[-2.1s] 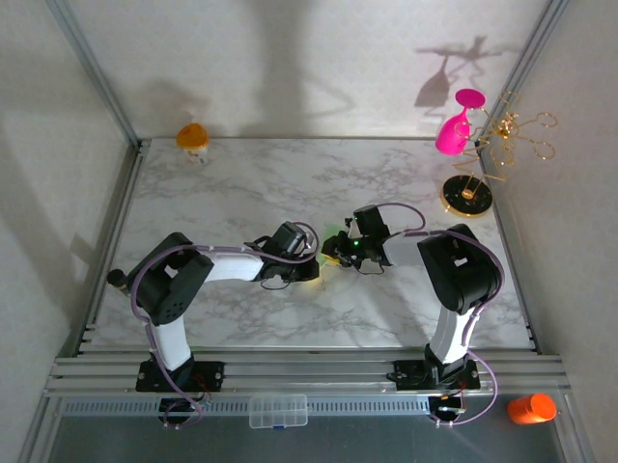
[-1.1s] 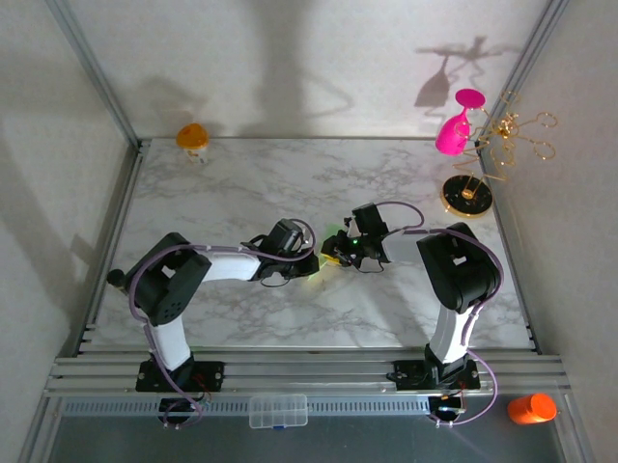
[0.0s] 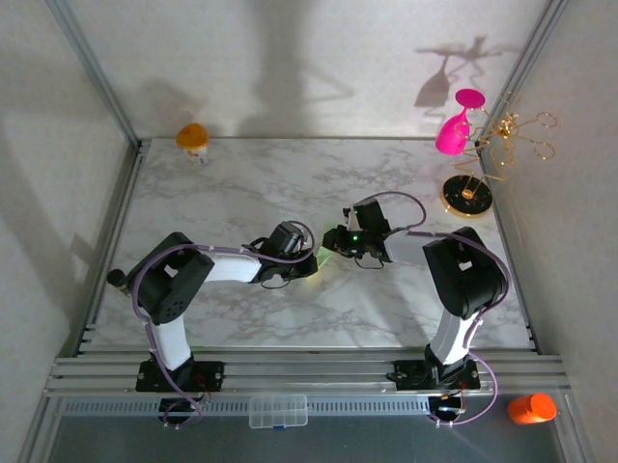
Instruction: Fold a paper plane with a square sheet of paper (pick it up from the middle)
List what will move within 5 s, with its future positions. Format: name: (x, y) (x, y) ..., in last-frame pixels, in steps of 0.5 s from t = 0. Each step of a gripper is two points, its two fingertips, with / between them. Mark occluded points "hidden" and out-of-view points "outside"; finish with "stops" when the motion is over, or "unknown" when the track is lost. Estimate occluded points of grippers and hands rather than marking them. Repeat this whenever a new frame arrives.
robot's right gripper: (323, 244)/(328, 246) (316, 253)/(320, 254) (316, 252)/(319, 254) (316, 253)/(319, 254) (316, 253)/(319, 254) (315, 253)/(318, 255) (315, 254)/(318, 256) (316, 254)/(318, 256) (318, 243)/(322, 244) (327, 240)/(330, 241) (329, 243)/(333, 244)

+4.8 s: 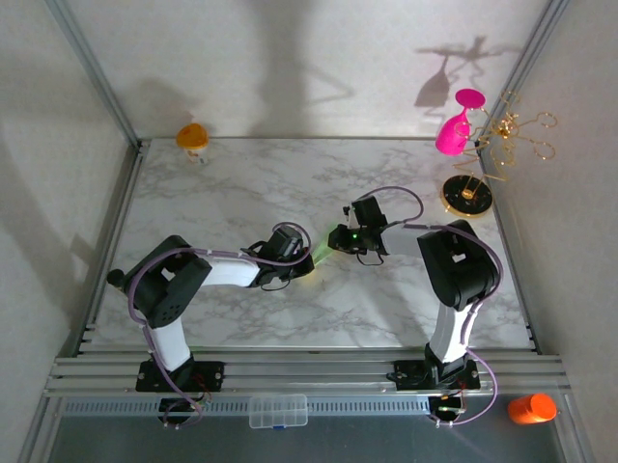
robot's left gripper: (310, 265)/(311, 265) (311, 264)/(311, 264) (325, 250)/(325, 250) (322, 258)/(323, 258) (315, 266)/(315, 266) (308, 267)/(308, 267) (315, 260)/(315, 260) stops
robot's right gripper: (330, 243)/(333, 244) (329, 242)/(332, 243) (329, 242)/(332, 243) (329, 243)/(332, 244) (329, 244)/(332, 246) (328, 244)/(331, 246) (328, 243)/(331, 244) (328, 240)/(330, 241) (321, 253)/(323, 254) (332, 239)/(334, 240) (358, 218)/(360, 219)

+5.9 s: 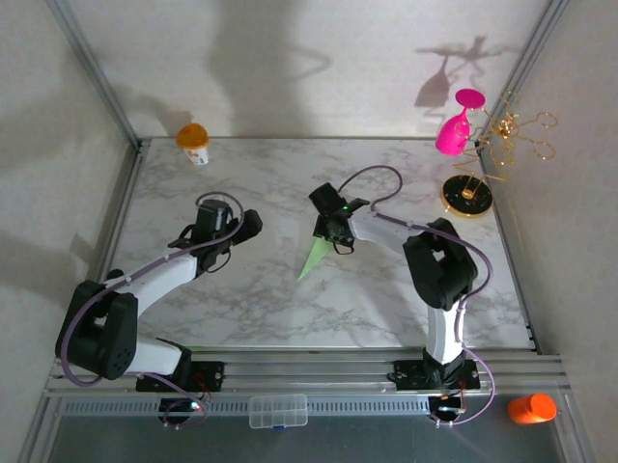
green folded paper: (321, 248) (319, 250) (315, 246) (308, 239) (301, 232) (290, 234) (282, 242) (296, 246) (299, 247) stops
robot's left gripper: (227, 232)/(254, 219) (218, 233)/(246, 219) (219, 232)/(246, 219) (220, 233)/(246, 219) (217, 233)/(242, 218) (221, 238)/(242, 220) (230, 252)/(246, 236) (257, 261)/(268, 251) (279, 249)/(287, 241) (286, 247)/(290, 243) (288, 247)/(289, 246)
robot's right gripper: (324, 231)/(342, 237) (315, 239)/(333, 245) (321, 243)/(334, 248) (329, 246)/(329, 246) (323, 233)/(323, 233) (287, 221)/(287, 221) (291, 238)/(291, 238) (306, 240)/(306, 240) (309, 242)/(310, 242) stops

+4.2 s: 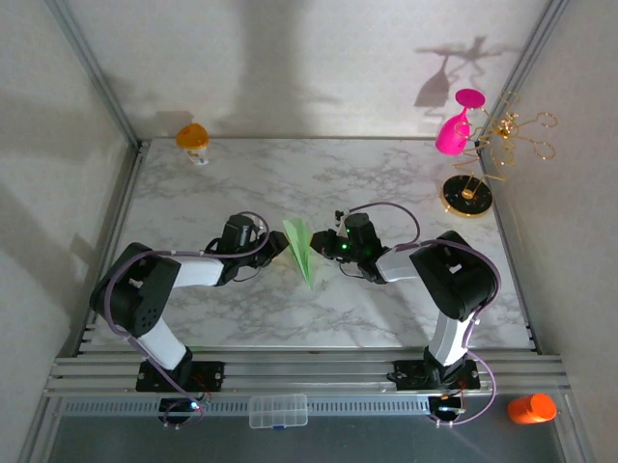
robot's left gripper: (282, 249)/(288, 243) (287, 246)/(290, 243) (289, 245)/(289, 245) (290, 242)/(290, 242) (286, 242)/(286, 242) (280, 246)/(281, 246) (278, 249)/(279, 249) (282, 244)/(282, 244) (272, 238)/(277, 235) (286, 255)/(293, 250) (293, 259)/(296, 257)

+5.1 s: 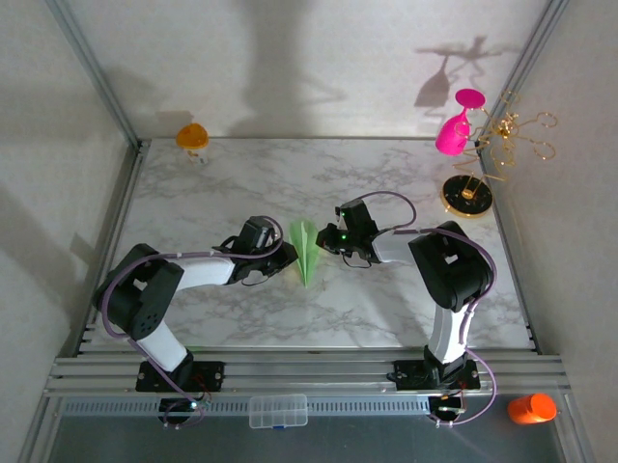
robot's left gripper: (294, 259)/(297, 256) (292, 259)/(296, 257) (294, 258)/(297, 255) (292, 258)/(298, 255) (295, 260)/(299, 258) (298, 261)/(306, 258) (297, 265)/(310, 260) (299, 262)/(315, 257) (298, 265)/(314, 261) (297, 260)/(310, 256) (296, 261)/(310, 256)

